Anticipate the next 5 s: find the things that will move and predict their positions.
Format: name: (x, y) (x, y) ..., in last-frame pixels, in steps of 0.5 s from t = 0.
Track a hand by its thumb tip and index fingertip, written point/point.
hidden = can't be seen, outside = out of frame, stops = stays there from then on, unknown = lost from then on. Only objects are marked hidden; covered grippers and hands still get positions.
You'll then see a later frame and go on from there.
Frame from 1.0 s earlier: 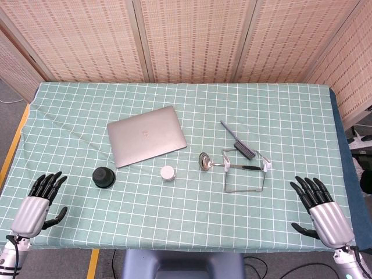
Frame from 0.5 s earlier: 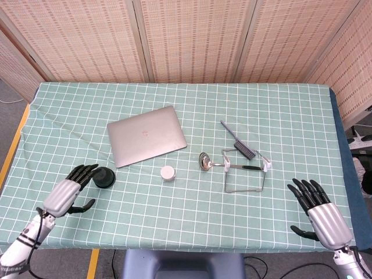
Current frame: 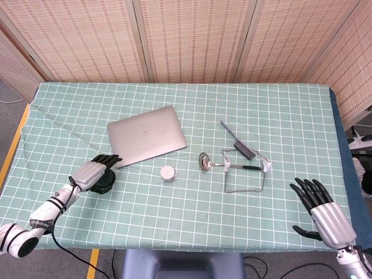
black dice cup cover: (103, 177) (103, 177) (103, 177) (102, 178) (100, 179) (98, 181) (97, 181) (98, 172) (98, 145) (106, 167) (88, 173)
black dice cup base: (105, 178) (105, 178) (104, 179) (104, 180) (102, 181) (100, 183) (99, 183) (101, 174) (107, 145) (114, 169) (90, 174)
left robot hand: (110, 187)/(122, 159) (104, 188)/(119, 161) (100, 190)/(114, 165) (98, 190)/(113, 168) (97, 192)/(110, 171) (94, 193)/(107, 172) (93, 194)/(106, 173) (95, 185)/(106, 163) (100, 155)/(101, 133) (108, 177)/(115, 155) (85, 185)/(101, 166)

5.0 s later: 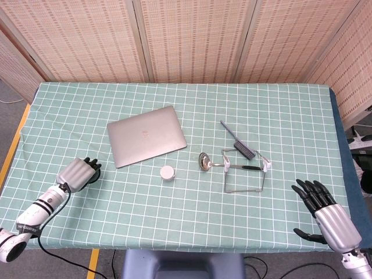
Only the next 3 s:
black dice cup cover: (88, 173) (92, 182) (98, 182) (98, 182) (98, 182) (98, 181) (96, 175)
black dice cup base: (90, 174) (94, 184) (100, 184) stops
left robot hand: (85, 185)/(101, 166) (89, 195)/(104, 174) (94, 195)/(109, 174) (94, 194)/(112, 170) (95, 193)/(112, 168) (94, 191)/(110, 167) (92, 185)/(104, 164)

